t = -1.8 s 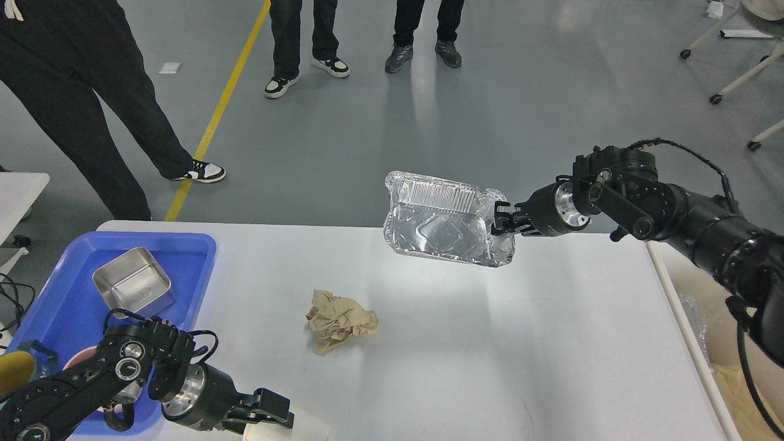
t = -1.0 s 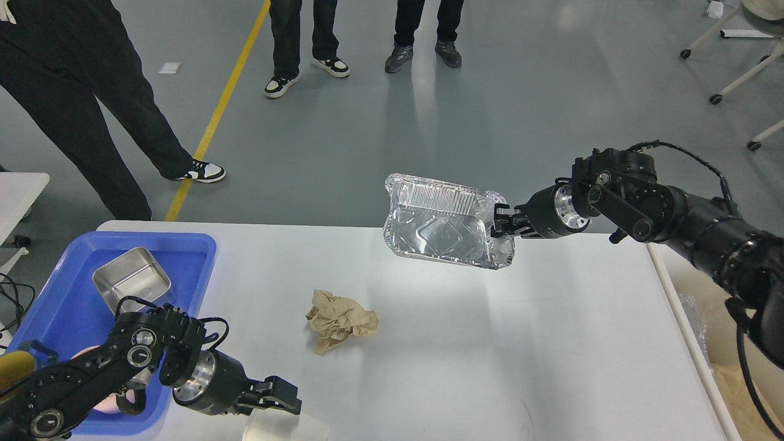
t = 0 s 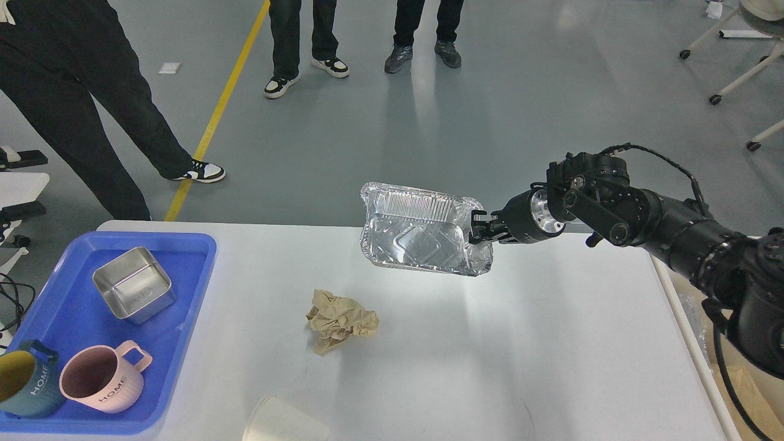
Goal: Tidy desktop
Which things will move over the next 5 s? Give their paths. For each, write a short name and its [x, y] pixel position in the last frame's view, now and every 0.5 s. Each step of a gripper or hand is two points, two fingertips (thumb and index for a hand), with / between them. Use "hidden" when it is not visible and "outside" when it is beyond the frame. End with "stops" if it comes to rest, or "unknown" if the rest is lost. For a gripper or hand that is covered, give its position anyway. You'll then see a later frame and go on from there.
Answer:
white paper cup: [284, 430] [284, 430] [283, 430] [283, 430] [283, 430] [283, 430] [283, 432] [282, 434] [254, 440] [262, 363] [259, 146]
hand on the left: outside outside outside outside outside outside [49, 82]/[54, 93] [24, 96]/[27, 106] [25, 92]/[28, 103] [19, 97]/[23, 106] [9, 108]/[10, 118]
hand on the right: outside outside outside outside outside [136, 15]/[140, 23] [122, 30]/[128, 36] [132, 35]/[138, 41] [133, 37]/[139, 43] [125, 37]/[132, 43] [112, 37]/[120, 45]
robot's left gripper: [52, 169]/[43, 214] outside outside [105, 267]/[87, 311] [257, 351]/[218, 367] [230, 383]/[185, 392] [275, 411]/[236, 415] [290, 416]/[270, 418] [280, 414]/[280, 414] [286, 333]/[286, 333] [274, 69]/[274, 69]

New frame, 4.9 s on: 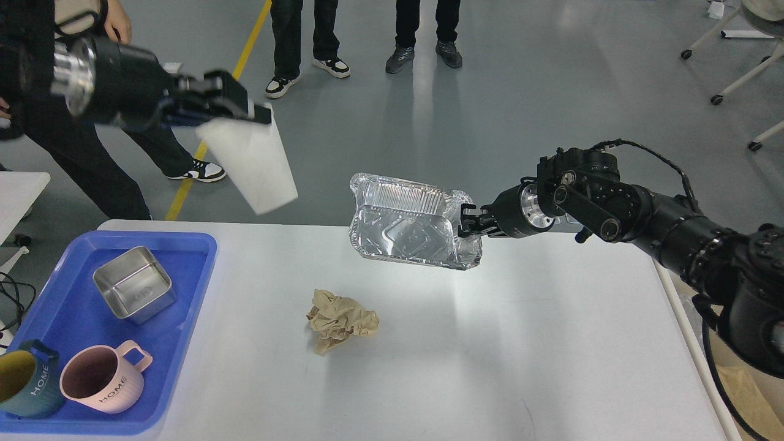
white paper cup: [251, 158] [300, 82] [382, 127] [414, 202] [431, 202] [437, 189] [441, 229] [435, 228] [425, 223] [420, 222] [419, 222]
robot's left gripper: [272, 112]/[272, 112] outside [414, 65]/[414, 65] [436, 176]/[436, 176] [454, 163]/[446, 162] [488, 144]/[437, 145] outside/[448, 8] [386, 25]/[339, 57] [197, 171]/[155, 190] [144, 208]/[106, 228] [140, 228]/[101, 244]
robot's right gripper: [457, 231]/[457, 231] [459, 225]/[459, 225] [455, 216]/[455, 216] [455, 216]/[455, 216] [456, 216]/[456, 216] [456, 217]/[456, 217] [460, 217]/[460, 217] [458, 218]/[458, 218] [456, 222]/[456, 222] stops

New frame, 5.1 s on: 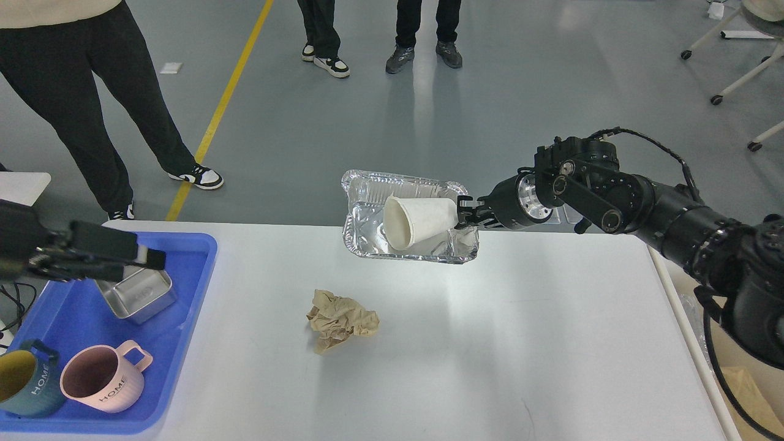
crumpled brown paper: [341, 321] [341, 321] [341, 321] [346, 321] [345, 323] [290, 290] [170, 40] [218, 0] [386, 115] [382, 154] [366, 165]
robot's left gripper: [168, 255]/[128, 266] [323, 298]/[284, 288] [347, 310]/[310, 295] [352, 321]/[325, 308] [337, 324]/[337, 324] [298, 299]/[298, 299] outside outside [401, 128]/[401, 128] [380, 164]/[380, 164] [362, 164]/[351, 164]

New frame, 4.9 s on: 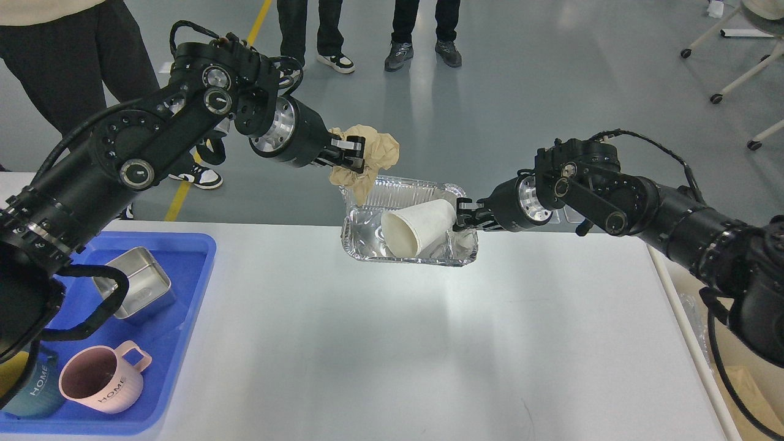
aluminum foil tray: [407, 219] [406, 221] [410, 219] [426, 215] [441, 212] [442, 208] [493, 201] [665, 235] [772, 280] [771, 328] [736, 382]
white paper cup: [416, 228] [416, 227] [425, 223] [440, 220] [455, 217] [456, 215] [507, 209] [684, 250] hidden [773, 363] [733, 387]
crumpled brown paper: [365, 158] [370, 191] [379, 202] [396, 199] [412, 197] [414, 192] [466, 180] [648, 212] [768, 258] [761, 302] [715, 357]
robot's left gripper: [361, 162]/[354, 162] [377, 167]/[330, 167] [386, 162]/[338, 163] [391, 152]/[343, 156] [377, 98]/[348, 137] [230, 120]/[261, 163] [239, 162]/[268, 201] [246, 178]/[274, 218] [262, 182]/[289, 222] stops
robot's right gripper: [451, 225]/[451, 225] [451, 225]/[451, 225] [451, 222]/[451, 222] [454, 222]/[454, 222] [486, 219]/[486, 219] [488, 218]/[488, 218] [521, 209]/[521, 209] [757, 257]/[757, 257] outside outside outside

